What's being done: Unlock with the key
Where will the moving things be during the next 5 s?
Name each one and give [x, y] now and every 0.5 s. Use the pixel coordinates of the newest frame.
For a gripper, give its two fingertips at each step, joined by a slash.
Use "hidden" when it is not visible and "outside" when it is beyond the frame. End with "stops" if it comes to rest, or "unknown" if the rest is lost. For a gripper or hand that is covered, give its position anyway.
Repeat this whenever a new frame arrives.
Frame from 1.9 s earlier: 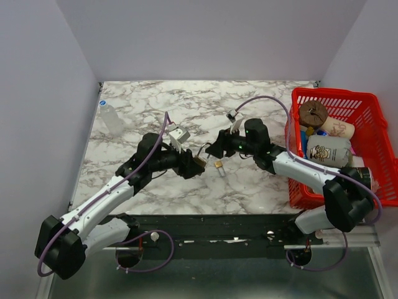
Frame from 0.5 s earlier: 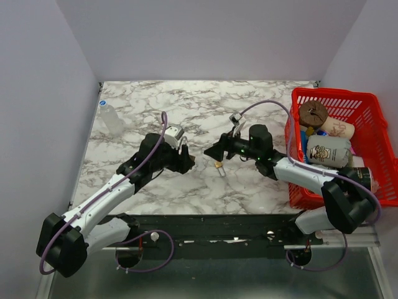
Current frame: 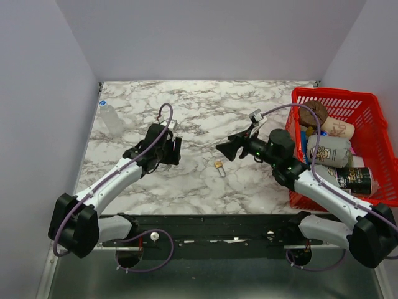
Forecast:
robot's left gripper: [165, 153]/[179, 156] [153, 128]/[167, 130] [154, 119]/[167, 123] [157, 128]/[170, 132] [155, 128]/[167, 130] [151, 126]/[164, 127] [151, 126]/[165, 127] [149, 118]/[167, 120] [165, 103]/[185, 110] [166, 127]/[185, 133] [170, 126]/[189, 132]
robot's right gripper: [216, 146]/[227, 138] [221, 150]/[233, 141] [227, 152]/[239, 142] [227, 155]/[239, 145] [226, 156]/[238, 146] [226, 156]/[238, 147] [226, 157]/[238, 148] [227, 158]/[239, 149] [233, 155]/[246, 147] [242, 148]/[255, 144] [257, 148]/[270, 146]

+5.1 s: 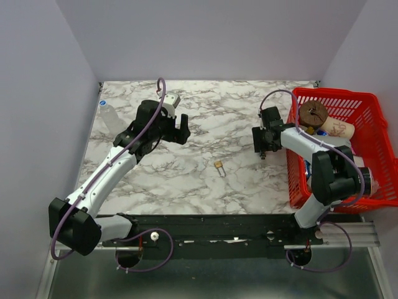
bunch of keys: [262, 153] [263, 154] [264, 153] [252, 146] [228, 153] [225, 158] [224, 159] [224, 159] [225, 159] [225, 162] [224, 164]
robot's left gripper: [171, 126]/[190, 133] [173, 129]/[192, 135] [174, 129]/[193, 136] [179, 131]/[197, 138] [206, 140]/[214, 154] [213, 147]/[216, 156] [216, 151]/[217, 156] [216, 153]/[216, 153] [215, 155]/[215, 155] [216, 158]/[216, 158] [216, 158]/[216, 158]
robot's right gripper: [257, 151]/[269, 149] [258, 153]/[267, 152] [259, 151]/[263, 151] [247, 144]/[251, 143] [226, 152]/[228, 150] [223, 158]/[225, 155] [223, 159]/[224, 156] [224, 161]/[225, 158] [225, 160]/[226, 156] [223, 158]/[225, 154] [221, 159]/[221, 157]

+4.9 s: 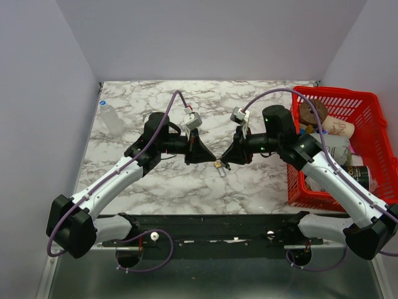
bunch of keys: [225, 164] [224, 164] [221, 161] [220, 160] [219, 161] [219, 160] [218, 159] [218, 158] [219, 156] [217, 160] [211, 168]
robot's right gripper: [221, 159]/[222, 157] [220, 159]/[220, 159] [217, 155]/[217, 155] [216, 154]/[216, 154] [216, 154]/[216, 154] [215, 157]/[218, 151] [217, 160]/[220, 154] [216, 165]/[219, 156] [222, 156]/[222, 156] [224, 157]/[231, 149] [221, 160]/[223, 156]

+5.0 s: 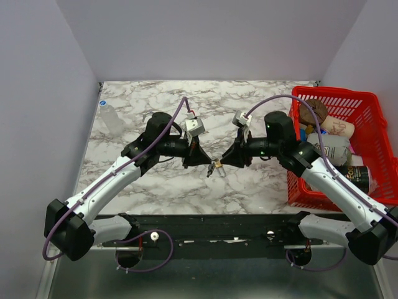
bunch of keys: [211, 168] [215, 169] [214, 170] [217, 166] [218, 168] [233, 157] [254, 146] [258, 147] stops
robot's left gripper: [212, 161]/[212, 161] [212, 163]/[212, 163] [212, 163]/[212, 163] [213, 164]/[213, 164] [210, 155]/[214, 168] [203, 148]/[215, 160] [213, 168]/[229, 173] [219, 162]/[235, 167] [231, 166]/[245, 173] [225, 156]/[241, 163] [216, 172]/[234, 175]
robot's right gripper: [221, 161]/[222, 156] [219, 163]/[221, 157] [216, 164]/[217, 158] [216, 164]/[216, 163] [216, 163]/[216, 163] [229, 150]/[229, 150] [256, 140]/[256, 140] [259, 142]/[259, 142] [257, 142]/[257, 142] stops

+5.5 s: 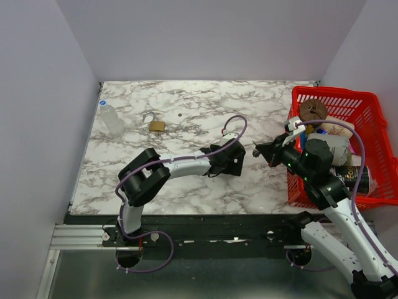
small brass padlock: hidden hidden hidden hidden [211, 160] [206, 159] [203, 162] stops
bunch of keys: [256, 151] [256, 151] [256, 151] [242, 170] [221, 185] [213, 181] [208, 179] stops
robot's left gripper: [219, 166]/[237, 170] [216, 166]/[233, 171] [218, 167]/[225, 170] [215, 165]/[220, 166] [209, 163]/[214, 162] [204, 162]/[208, 160] [201, 165]/[205, 162] stops
robot's right gripper: [257, 145]/[257, 145] [257, 145]/[257, 145] [257, 145]/[257, 145] [248, 156]/[248, 156] [219, 176]/[219, 176] [213, 174]/[213, 174] [208, 172]/[208, 172] stops

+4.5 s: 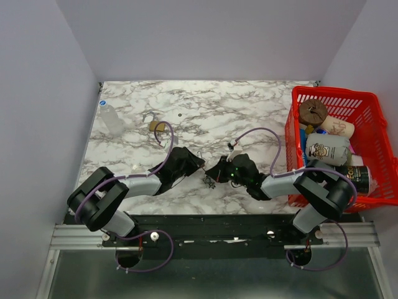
robot's right gripper: [206, 172]/[206, 172] [207, 171]/[207, 171] [207, 171]/[207, 171] [207, 170]/[207, 170] [207, 169]/[207, 169] [207, 168]/[207, 168] [208, 167]/[208, 167] [209, 167]/[209, 167] [206, 165]/[206, 165] stops

